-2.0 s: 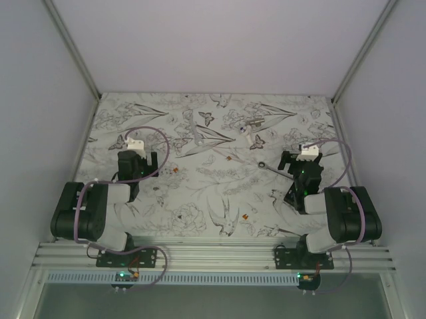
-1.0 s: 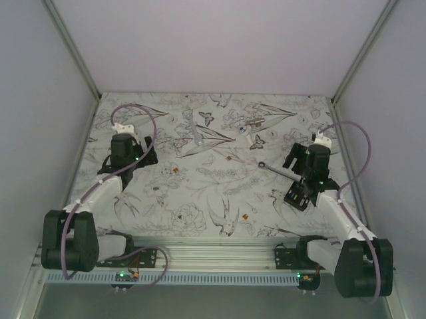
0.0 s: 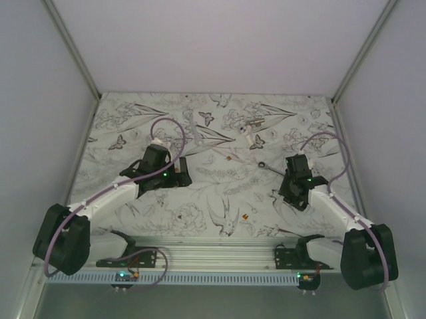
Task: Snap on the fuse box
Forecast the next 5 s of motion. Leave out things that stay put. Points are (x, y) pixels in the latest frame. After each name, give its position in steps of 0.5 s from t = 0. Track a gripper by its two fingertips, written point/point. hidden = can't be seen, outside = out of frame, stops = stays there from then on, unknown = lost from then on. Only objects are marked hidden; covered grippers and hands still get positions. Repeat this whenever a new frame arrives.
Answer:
black fuse box: (298, 196) (293, 194) hidden hidden (216, 189) stops
robot's left gripper: (170, 182)/(191, 181) (168, 182)/(189, 181) (166, 182)/(187, 181) (154, 184)/(176, 181) (148, 186)/(171, 181) (150, 188)/(173, 184) stops
robot's right gripper: (281, 193)/(286, 194) (281, 197)/(281, 197) (249, 185)/(249, 185) (216, 200)/(216, 200) (209, 202)/(214, 199) (230, 209)/(241, 206) (239, 219)/(250, 219) (241, 219)/(249, 220) (238, 214)/(245, 215) (237, 211)/(245, 211) (235, 215)/(244, 212)

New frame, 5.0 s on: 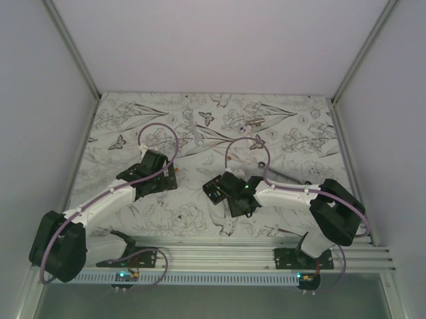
robot's left gripper: (151, 188)/(173, 184) (151, 188)/(173, 184) (151, 188)/(174, 184) (151, 188)/(174, 184) (151, 188)/(174, 184) (155, 188)/(178, 184) (172, 182)/(192, 178) (184, 180)/(199, 176) (194, 174)/(204, 169) (197, 176)/(203, 173) (200, 177)/(204, 175)
robot's right gripper: (235, 215)/(244, 212) (235, 216)/(243, 213) (236, 215)/(242, 214) (237, 216)/(244, 215) (238, 216)/(243, 215) (239, 215)/(243, 214) (238, 208)/(242, 207) (223, 195)/(227, 193) (206, 187)/(209, 184) (204, 181)/(207, 178) (203, 180)/(206, 178)

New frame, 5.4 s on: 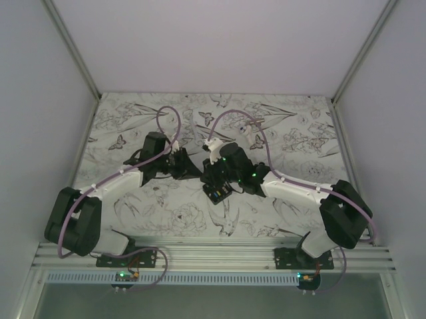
small orange fuse: hidden hidden (192, 162) (197, 163) (200, 163) (200, 161) (207, 164) (212, 167) hidden hidden hidden
robot's left gripper: (201, 175)/(203, 175) (198, 173)/(199, 173) (192, 163)/(193, 163) (194, 160)/(194, 160) (198, 160)/(198, 160) (198, 160)/(199, 159) (183, 168)/(188, 165) (170, 183)/(184, 178) (162, 187)/(182, 183) (159, 186)/(180, 182) (158, 185)/(179, 181)
robot's right gripper: (201, 179)/(204, 176) (198, 179)/(204, 175) (202, 175)/(207, 173) (201, 163)/(203, 162) (201, 160)/(201, 160) (201, 158)/(201, 158) (208, 160)/(208, 160) (219, 169)/(219, 169) (221, 184)/(221, 184) (222, 189)/(222, 189) (220, 189)/(220, 189)

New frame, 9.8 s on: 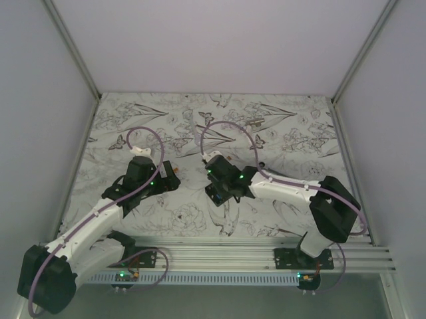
robot's left gripper: (158, 185)/(179, 181) (158, 185)/(179, 181) (159, 186)/(180, 182) (159, 186)/(180, 182) (160, 186)/(180, 182) (161, 187)/(181, 183) (171, 191)/(190, 187) (196, 197)/(208, 195) (209, 196)/(212, 195) stops

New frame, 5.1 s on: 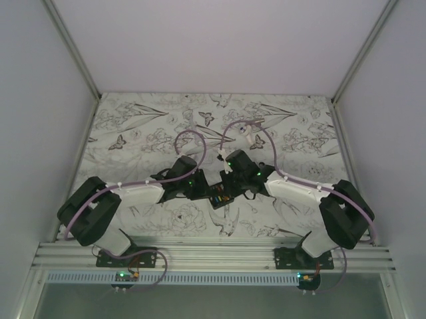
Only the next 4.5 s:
robot's left gripper: (209, 196)/(214, 194) (208, 195)/(215, 193) (208, 197)/(215, 195) (208, 197)/(215, 195) (204, 192)/(212, 190) (198, 193)/(207, 191) (198, 193)/(207, 191) (198, 193)/(207, 191) (196, 186)/(204, 187) (205, 184)/(210, 186)
robot's right gripper: (224, 194)/(227, 192) (224, 198)/(230, 195) (224, 196)/(227, 195) (224, 192)/(225, 192) (235, 186)/(235, 185) (238, 192)/(241, 191) (240, 194)/(244, 193) (242, 195)/(243, 195) (235, 191)/(235, 191) (219, 190)/(220, 190)

